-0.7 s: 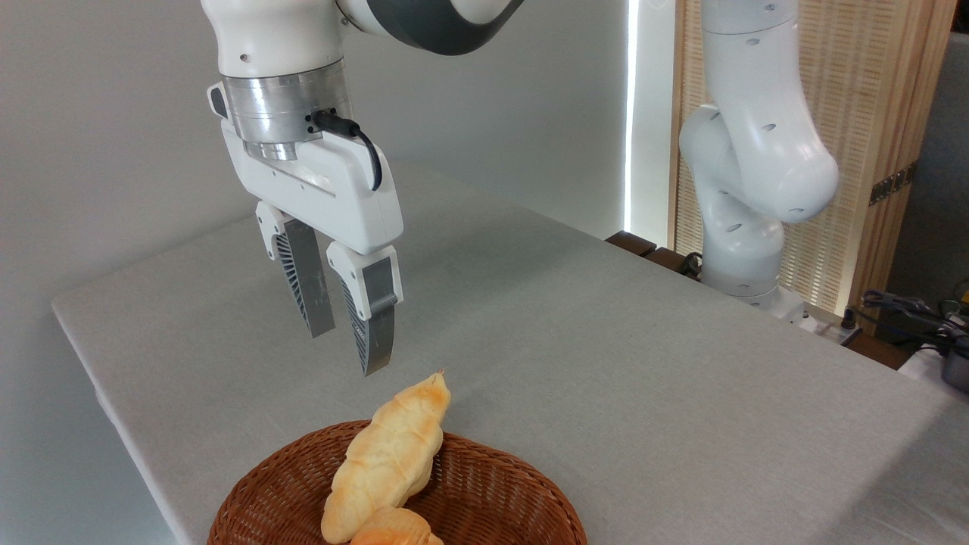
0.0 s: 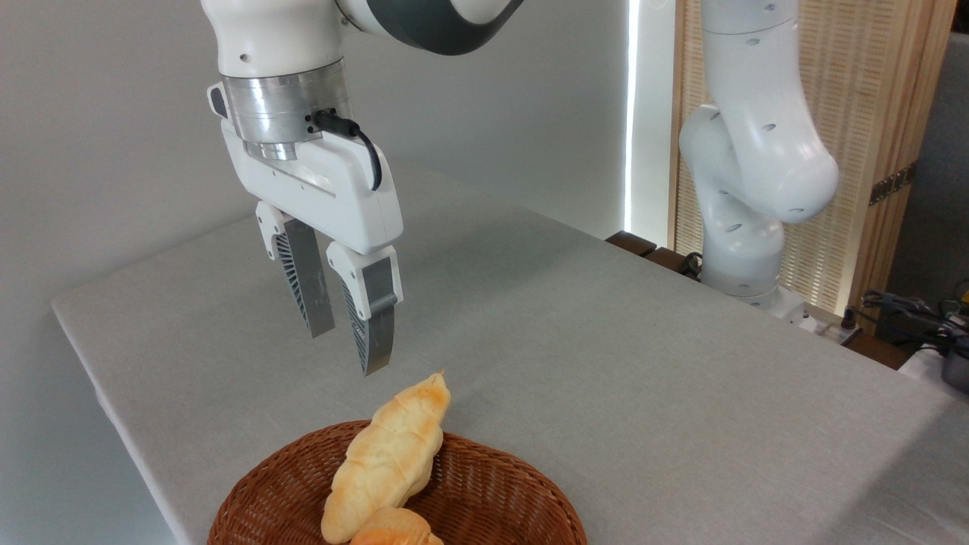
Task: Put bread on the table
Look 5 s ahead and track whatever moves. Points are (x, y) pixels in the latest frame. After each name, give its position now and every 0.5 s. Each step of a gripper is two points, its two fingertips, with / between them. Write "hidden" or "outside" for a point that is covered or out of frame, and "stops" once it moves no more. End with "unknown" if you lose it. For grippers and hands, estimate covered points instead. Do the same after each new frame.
round orange bun: (394, 542) (394, 542) (394, 542) (394, 542) (392, 541) (385, 539) (377, 536) (366, 531) (358, 485) (402, 389) (466, 335)
robot gripper: (322, 333)/(375, 371) (322, 333)/(375, 371) (323, 333)/(376, 371) (334, 352)/(393, 391) (371, 429)/(448, 469) (358, 468)/(432, 498) (344, 506)/(416, 527) (329, 527)/(389, 543) (322, 477)/(366, 504) (367, 375)/(411, 410) (434, 324)/(475, 358)

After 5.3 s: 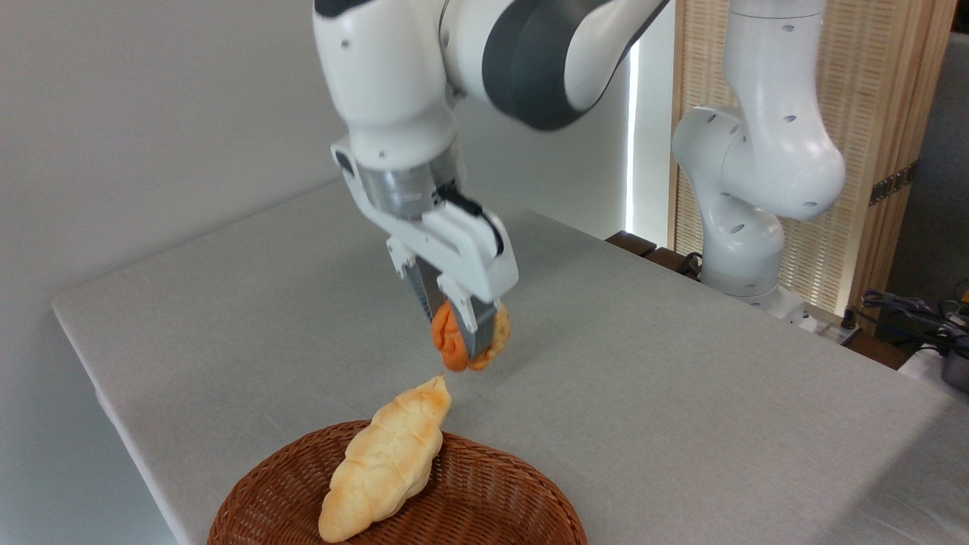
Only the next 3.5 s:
round orange bun: (469, 335) (497, 366) stops
long pale bread loaf: (386, 462) (386, 462) (386, 468) (401, 481) (407, 486) stops
robot gripper: (441, 322)/(480, 357) (425, 374)/(472, 415) (403, 366)/(456, 404) (369, 331)/(421, 373) (357, 318)/(408, 363) stops

